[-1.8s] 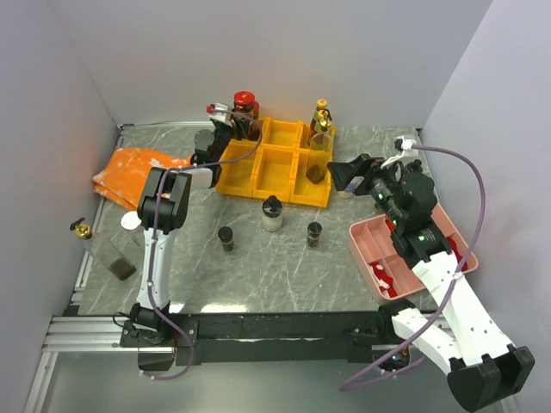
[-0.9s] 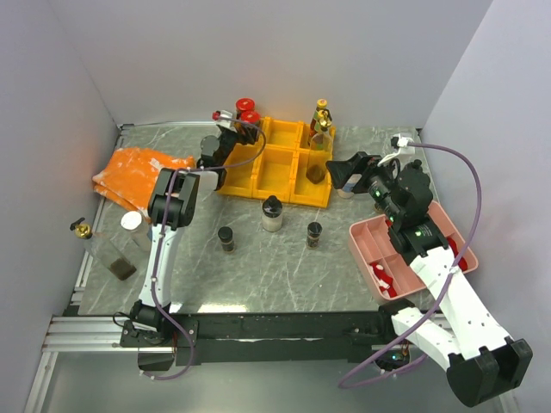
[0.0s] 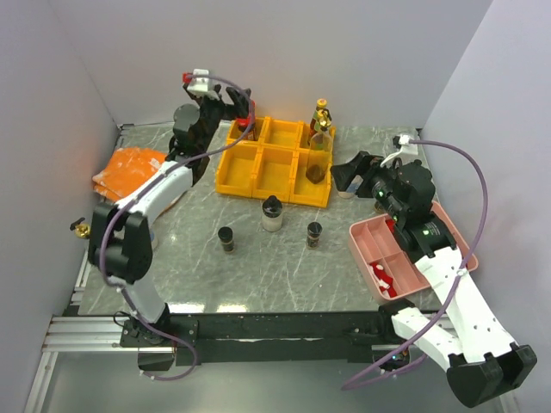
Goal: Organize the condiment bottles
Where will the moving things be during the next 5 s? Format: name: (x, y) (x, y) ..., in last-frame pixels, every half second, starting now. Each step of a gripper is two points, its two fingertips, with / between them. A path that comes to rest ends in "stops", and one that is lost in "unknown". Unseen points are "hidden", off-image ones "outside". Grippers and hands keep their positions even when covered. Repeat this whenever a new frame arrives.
white bottle with black cap: (272, 214) (272, 214) (272, 214) hidden hidden hidden hidden hidden hidden (282, 125) (284, 125)
robot's left gripper: (222, 87)/(250, 91) (242, 174)/(270, 182) (259, 196)/(284, 209) (262, 200)/(286, 213) (268, 203)/(282, 211) (260, 205)/(275, 213) (272, 147)/(290, 154) (276, 108)/(293, 114) (273, 109)/(287, 114) stops
robot's right gripper: (333, 167)/(359, 170) (330, 189)/(355, 189) (328, 194)/(352, 191) (329, 194)/(354, 190) (331, 195)/(355, 190) (331, 195)/(355, 190) (333, 195)/(357, 190) (345, 194)/(370, 189) (351, 192)/(377, 188) (353, 190)/(380, 187) (355, 188)/(383, 186)

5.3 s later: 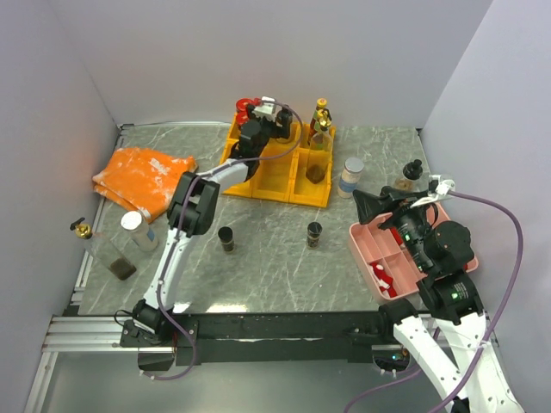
brown bottle with black cap: (409, 177) (409, 177) hidden (409, 177) (409, 177) (409, 179) (357, 178) (303, 177) (276, 203) (263, 221) (263, 221)
robot's left gripper: (268, 111)/(291, 118) (233, 97)/(263, 101) (231, 141)/(260, 145) (235, 170)/(263, 179) (209, 161)/(240, 169) (210, 162)/(241, 170) (192, 158)/(225, 161) (182, 158)/(216, 159) (180, 159)/(214, 159) (179, 168)/(211, 168) (218, 191)/(247, 192)
robot's right gripper: (355, 189)/(383, 186) (361, 180)/(390, 189) (394, 163)/(423, 180) (402, 159)/(427, 173) (405, 159)/(429, 173) (404, 173)/(421, 182) (396, 135)/(416, 144) (308, 163)/(329, 163) (253, 213)/(272, 205) (253, 223)/(279, 214) (274, 203)/(303, 196)

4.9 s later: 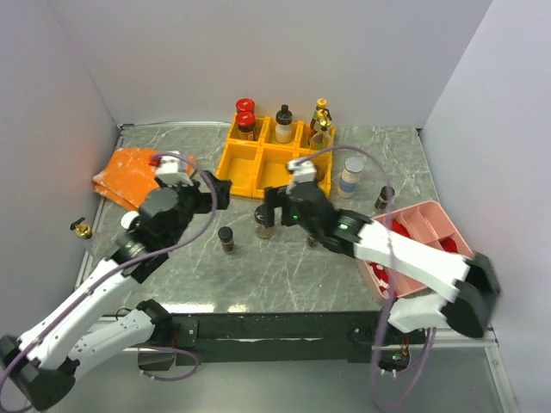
brown bottle with black cap: (263, 221) (263, 221) hidden hidden hidden hidden (290, 206) (291, 208) hidden hidden hidden
robot's left gripper: (200, 182)/(230, 181) (251, 207)/(280, 213) (259, 211)/(285, 218) (262, 208)/(289, 214) (260, 211)/(288, 217) (263, 213)/(288, 219) (276, 209)/(280, 210) (276, 202)/(302, 214) (287, 197)/(310, 209) (291, 196)/(312, 207) (288, 199)/(303, 208)
robot's right gripper: (263, 209)/(292, 202) (301, 211)/(329, 204) (322, 209)/(349, 202) (326, 210)/(353, 204) (327, 210)/(354, 203) (330, 209)/(357, 203) (330, 209)/(357, 203) (328, 211)/(355, 204) (332, 212)/(359, 205) stops

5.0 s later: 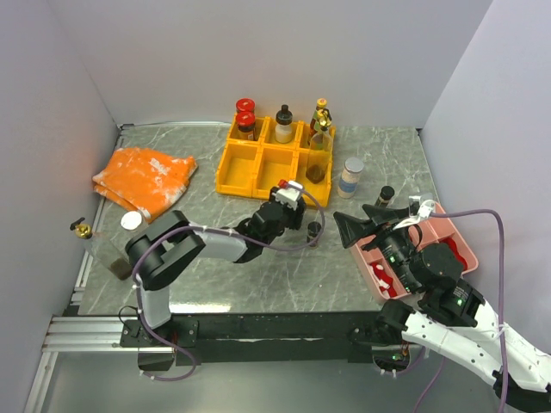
brown bottle with black cap: hidden hidden (278, 126) hidden hidden hidden hidden (280, 137) stops
robot's left gripper: (289, 199)/(305, 207) (274, 169)/(292, 175) (274, 106)/(292, 111) (279, 118)/(295, 124) (280, 121)/(294, 127) (278, 120)/(296, 128) (270, 124)/(293, 133) (234, 127)/(263, 128) (217, 201)/(244, 200) (214, 227)/(240, 224) (220, 232)/(232, 230)
robot's right gripper: (334, 211)/(361, 204) (331, 212)/(358, 204) (332, 211)/(359, 203) (333, 210)/(360, 203) (326, 208)/(354, 202) (325, 206)/(354, 200) (327, 207)/(355, 200) (315, 214)/(343, 205) (307, 223)/(333, 213) (305, 225)/(331, 215) (303, 225)/(329, 215)

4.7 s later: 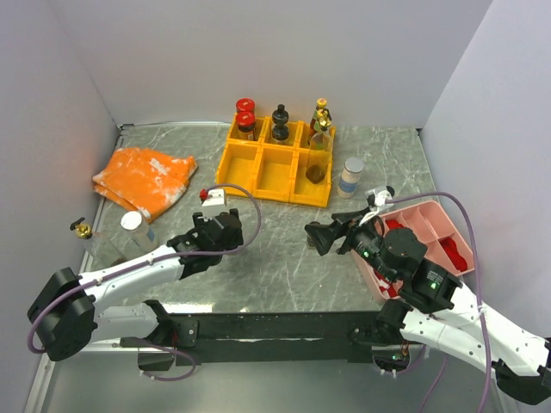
robot's left gripper: (214, 231)/(236, 228) (220, 230)/(233, 229) (222, 168)/(235, 167) (240, 148)/(252, 148) (241, 145)/(252, 145) (241, 145)/(252, 145) (235, 147)/(256, 148) (233, 137)/(261, 140) (289, 198)/(311, 217) (307, 216)/(325, 235) (312, 226)/(321, 235)
robot's right gripper: (305, 225)/(330, 215) (303, 225)/(329, 215) (306, 224)/(332, 213) (309, 222)/(335, 211) (310, 223)/(336, 212) (307, 223)/(333, 213) (308, 224)/(334, 214) (314, 226)/(339, 217) (321, 226)/(347, 217) (327, 225)/(352, 217) (328, 225)/(354, 217)

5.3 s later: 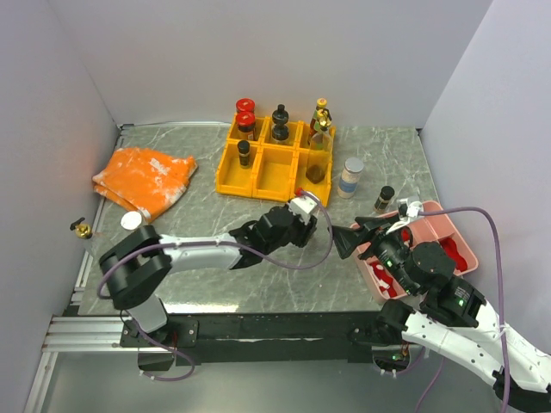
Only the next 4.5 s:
small black-capped spice jar: (308, 229) hidden hidden hidden hidden hidden (238, 163) stops
robot's left gripper: (305, 219)/(316, 227) (260, 168)/(274, 172) (227, 148)/(241, 149) (234, 157)/(246, 159) (234, 157)/(250, 160) (227, 152)/(253, 156) (225, 142)/(253, 143) (205, 150)/(236, 153) (192, 171)/(223, 175) (186, 169)/(218, 173)
robot's right gripper: (328, 225)/(354, 217) (327, 225)/(353, 217) (326, 225)/(351, 216) (324, 225)/(349, 216) (322, 223)/(348, 214) (319, 219)/(347, 212) (343, 186)/(375, 192) (377, 184)/(400, 194) (376, 193)/(393, 200) (378, 190)/(394, 196)

